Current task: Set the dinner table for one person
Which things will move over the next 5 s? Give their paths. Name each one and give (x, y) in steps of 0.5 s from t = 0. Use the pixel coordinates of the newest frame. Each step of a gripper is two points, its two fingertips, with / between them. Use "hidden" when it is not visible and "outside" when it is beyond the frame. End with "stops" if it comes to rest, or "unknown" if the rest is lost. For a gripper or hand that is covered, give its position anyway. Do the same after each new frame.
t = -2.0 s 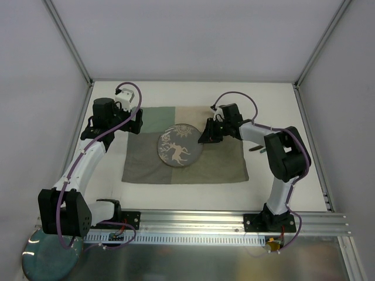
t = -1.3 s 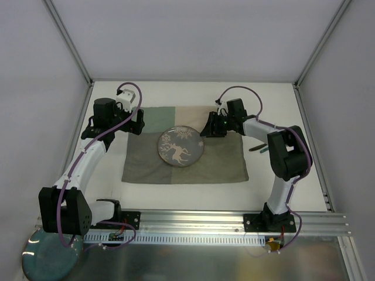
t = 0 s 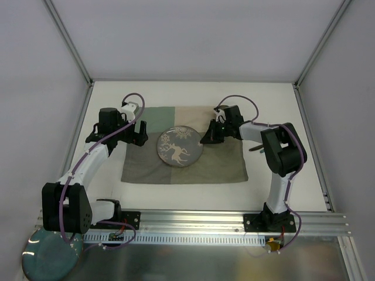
grey reindeer plate: (180, 146) (179, 146) (180, 145) (180, 143) (182, 141) (186, 135) (186, 132) (185, 135) (184, 140) (183, 144) (183, 146)
robot's right gripper: (201, 142)/(201, 142) (200, 141)/(200, 141) (200, 139)/(200, 139) (201, 136)/(201, 136) (201, 134)/(201, 134) (206, 127)/(206, 127) (206, 125)/(206, 125) (202, 128)/(202, 128) (203, 134)/(203, 134) (203, 136)/(203, 136) (203, 138)/(204, 138)

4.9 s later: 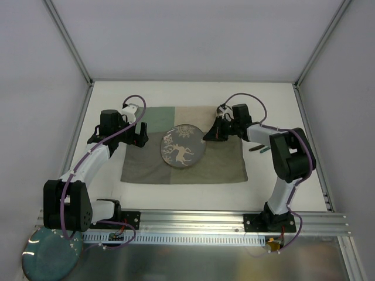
robot's left gripper: (130, 132)/(148, 138) (132, 133)/(149, 139) (128, 121)/(146, 128) (176, 104)/(187, 122) (226, 122)/(228, 139) (249, 120)/(252, 137) (250, 142)/(252, 157) (251, 144)/(255, 158) (252, 146)/(256, 158) (253, 147)/(256, 156) (254, 149)/(255, 152)
robot's right gripper: (203, 138)/(204, 138) (205, 130)/(209, 132) (223, 107)/(233, 105) (288, 103)/(308, 103) (284, 129)/(301, 131) (279, 133)/(295, 136) (285, 131)/(302, 135) (288, 127)/(304, 131) (288, 120)/(303, 123) (286, 119)/(300, 122) (286, 117)/(299, 120)

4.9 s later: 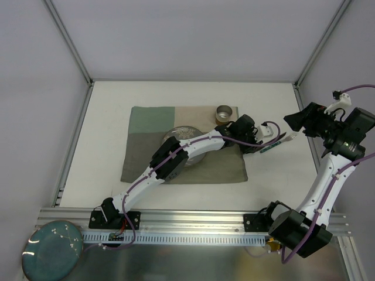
dark table knife: (268, 142) (269, 144) (266, 142) (261, 140) (258, 138) (264, 148) (263, 149) (263, 149) (263, 149) (263, 149) (267, 153)
teal-handled fork: (279, 143) (280, 144) (280, 144) (280, 144) (280, 144) (280, 144) (280, 144) (280, 144) (280, 144) (280, 144) (288, 153)
robot's left gripper: (254, 149)/(255, 152) (255, 149)/(256, 152) (252, 148)/(253, 150) (252, 143)/(253, 145) (253, 138)/(254, 141) (240, 151)/(241, 152) (240, 148)/(244, 158) (248, 148)/(252, 157) (250, 150)/(254, 160) (250, 156)/(252, 162) (252, 158)/(253, 159)
robot's right gripper: (286, 117)/(299, 120) (286, 117)/(299, 121) (285, 120)/(297, 124) (284, 122)/(295, 126) (284, 121)/(294, 126) (284, 120)/(293, 125) (283, 120)/(293, 125) (283, 120)/(293, 125) (283, 120)/(293, 125) (287, 117)/(298, 122) (290, 116)/(301, 120)

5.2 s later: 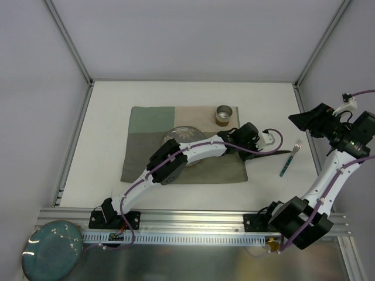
dark table knife: (269, 155) (262, 147) (254, 140) (250, 142) (249, 141) (248, 137) stops
robot's left gripper: (252, 157)/(252, 158) (245, 149)/(245, 150) (242, 143)/(243, 144) (236, 147)/(236, 149) (235, 145)/(235, 146) (236, 137)/(237, 137) (235, 136)/(236, 137) (235, 135)/(238, 142) (227, 132)/(231, 139) (231, 137)/(234, 143) (232, 138)/(235, 144)
robot's right gripper: (290, 116)/(301, 121) (289, 122)/(298, 128) (290, 120)/(298, 126) (280, 117)/(288, 123) (275, 118)/(282, 124) (265, 129)/(270, 138) (251, 131)/(255, 139) (263, 125)/(266, 134) (307, 108)/(312, 114) (307, 112)/(310, 118) (307, 112)/(310, 118)

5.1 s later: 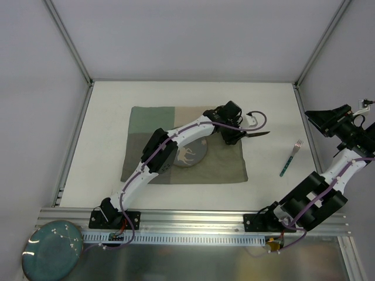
metal cup: (223, 115) (223, 115) (223, 115) hidden hidden hidden (234, 126) stops
dark table knife: (247, 136) (247, 136) (250, 140) (255, 149) stops
robot's left gripper: (233, 138)/(235, 144) (232, 140)/(234, 146) (233, 147)/(234, 152) (241, 155)/(242, 161) (241, 151)/(242, 159) (242, 150)/(243, 158) (252, 126)/(254, 137) (181, 87)/(182, 88) (172, 114)/(172, 115) (161, 125)/(161, 126) (158, 131)/(158, 131)
robot's right gripper: (307, 112)/(310, 118) (308, 110)/(311, 116) (310, 108)/(313, 114) (306, 110)/(308, 116) (305, 111)/(307, 117) (304, 110)/(307, 117) (296, 108)/(298, 111) (293, 111)/(293, 111) (287, 116)/(287, 116) (272, 116)/(272, 116) (247, 122)/(247, 122)

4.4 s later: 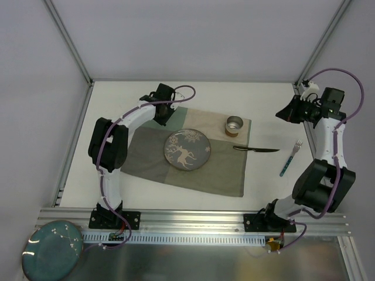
metal cup: (234, 126) (234, 126) (234, 126) (234, 126) (231, 126) (230, 126) (229, 125) (231, 126) (230, 126) (230, 126) (226, 129)
robot's left gripper: (162, 122)/(163, 123) (159, 131)/(159, 131) (156, 131)/(157, 131) (157, 131)/(157, 131) stops
robot's right gripper: (276, 115)/(276, 115) (251, 121)/(251, 121) (249, 124)/(249, 124) (246, 131)/(246, 131) (239, 134)/(239, 134) (241, 133)/(241, 133) (240, 119)/(247, 118) (240, 120)/(246, 119) (236, 123)/(240, 122) (237, 125)/(240, 125) (236, 124)/(236, 124)

